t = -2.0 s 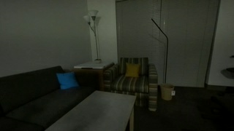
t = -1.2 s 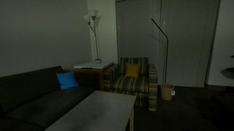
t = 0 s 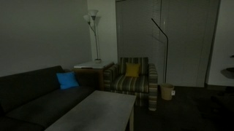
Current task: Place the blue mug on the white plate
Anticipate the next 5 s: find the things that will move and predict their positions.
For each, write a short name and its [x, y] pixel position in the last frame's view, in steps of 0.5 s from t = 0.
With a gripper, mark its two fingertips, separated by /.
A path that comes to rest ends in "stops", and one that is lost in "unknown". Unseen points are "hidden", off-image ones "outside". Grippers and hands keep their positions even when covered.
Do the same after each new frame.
gripper: outside outside outside outside [23, 104]/outside [37, 108]/[8, 117] [30, 111]/outside [36, 125]/outside [40, 130]/outside outside outside

